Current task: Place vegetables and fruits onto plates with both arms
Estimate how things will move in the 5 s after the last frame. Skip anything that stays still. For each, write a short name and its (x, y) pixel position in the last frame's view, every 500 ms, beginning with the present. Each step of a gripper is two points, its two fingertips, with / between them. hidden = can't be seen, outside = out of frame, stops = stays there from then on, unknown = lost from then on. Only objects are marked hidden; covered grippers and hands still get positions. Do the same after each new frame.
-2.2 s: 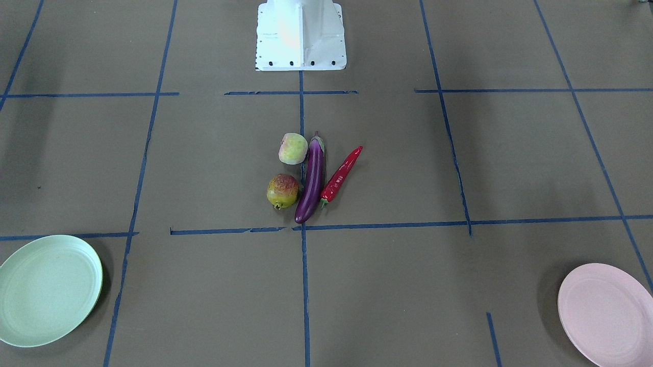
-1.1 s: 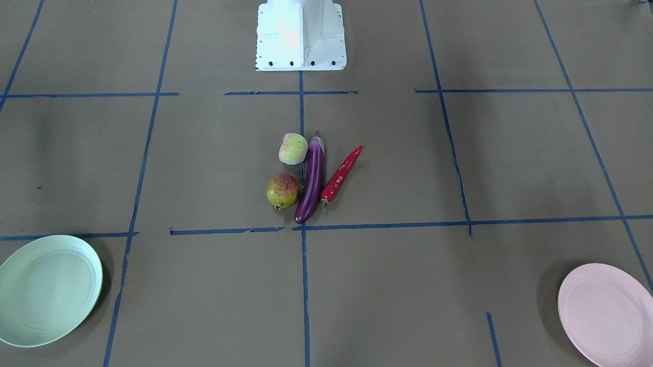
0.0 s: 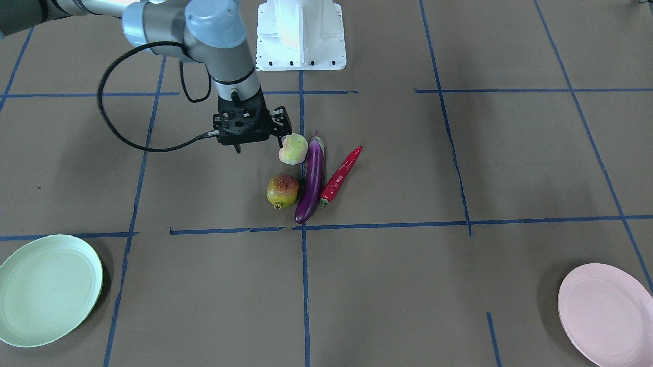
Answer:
pale green peach: (293, 149) (293, 149) (293, 149) (292, 149) (284, 151) (245, 170) (153, 217) (62, 265) (31, 269) (27, 264) (29, 259)
robot's right gripper: (281, 147)/(242, 152) (308, 147)/(271, 148) (310, 152)/(274, 152) (309, 151)/(275, 151) (305, 152)/(278, 154) (269, 161)/(239, 165) (160, 205)/(123, 216) (69, 261)/(34, 279) (45, 263)/(12, 280) (36, 255)/(3, 270) (42, 252)/outside

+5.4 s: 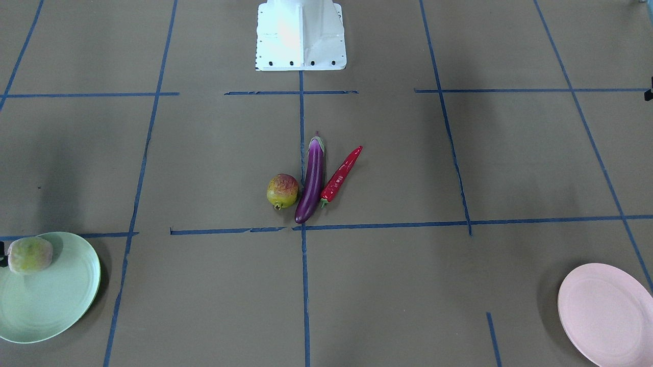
purple eggplant: (312, 179) (312, 179) (312, 179) (312, 179) (312, 179) (312, 179) (317, 183) (328, 192) (368, 214) (495, 282) (578, 313)
robot's left gripper: outside/(649, 96) outside/(638, 115) (594, 151)/(552, 136) (439, 138)/(403, 127) (358, 132)/(323, 129) (335, 148)/(302, 147) (331, 156)/(307, 155) (320, 156)/(309, 156) (356, 180)/(345, 182) (476, 243)/(464, 247) (591, 278)/(577, 280)
robot's right gripper: (8, 262)/outside outside outside outside outside outside outside outside outside outside outside

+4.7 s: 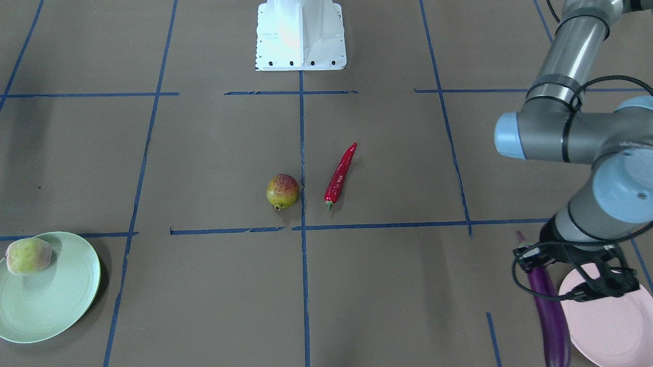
red-green pomegranate: (283, 192) (283, 192) (282, 192) (282, 193) (282, 194) (282, 194) (282, 194) (282, 194) (282, 194) (279, 196) (257, 213)
purple eggplant: (548, 310) (600, 316) (624, 318) (629, 317) stops
robot's left gripper: (533, 263)/(519, 266) (608, 284)/(595, 286) (626, 285)/(612, 286) (648, 281)/(615, 281) (650, 274)/(609, 272) (647, 273)/(606, 271) (644, 271)/(603, 269) (641, 271)/(601, 270) (638, 268)/(598, 267) (637, 266)/(597, 265) (632, 264)/(593, 262)
robot's right gripper: outside outside outside (1, 174)/outside (92, 180)/(48, 198) (206, 176)/(164, 190) (293, 182)/(252, 185) (309, 191)/(270, 192) (302, 190)/(264, 192) (299, 191)/(264, 192) (289, 200)/(258, 202)

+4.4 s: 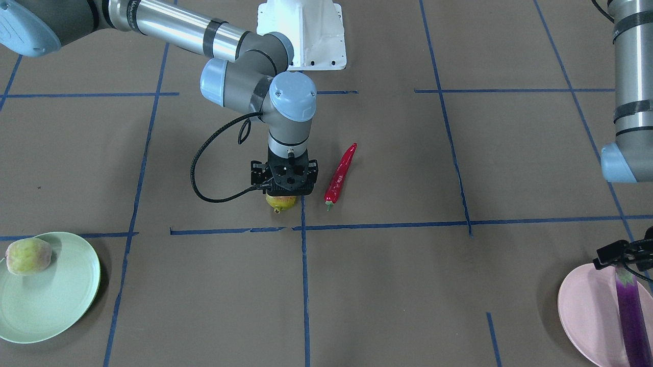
red-green pomegranate: (282, 194) (260, 210) (223, 230) (156, 256) (89, 281) (62, 293) stops
robot's left gripper: (637, 267)/(597, 265) (633, 264)/(594, 262) (628, 263)/(590, 261) (627, 263)/(588, 260) (626, 260)/(587, 258) (623, 260)/(583, 257) (578, 256)/(540, 251) (482, 232)/(446, 226) (391, 212)/(356, 207) (345, 191)/(313, 187) (341, 189)/(316, 185)
robot's right gripper: (299, 191)/(265, 192) (292, 197)/(261, 199) (225, 229)/(190, 237) (101, 266)/(62, 284) (72, 277)/(31, 298) (44, 286)/outside outside outside outside stops

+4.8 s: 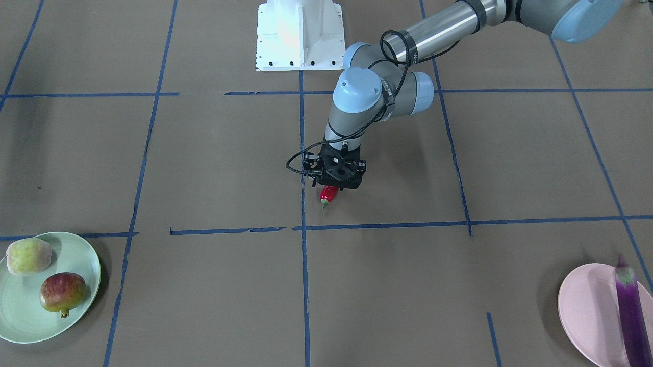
red chili pepper: (338, 174) (366, 191) (395, 208) (423, 226) (495, 256) (569, 286) (606, 302) (600, 301) stops
robot's left gripper: (341, 189)/(314, 185) (343, 189)/(320, 186) (344, 195)/(332, 194) (422, 237)/(409, 238) (566, 283)/(550, 284) (619, 303)/(602, 303) (647, 313)/(605, 307) outside/(628, 279) outside outside outside

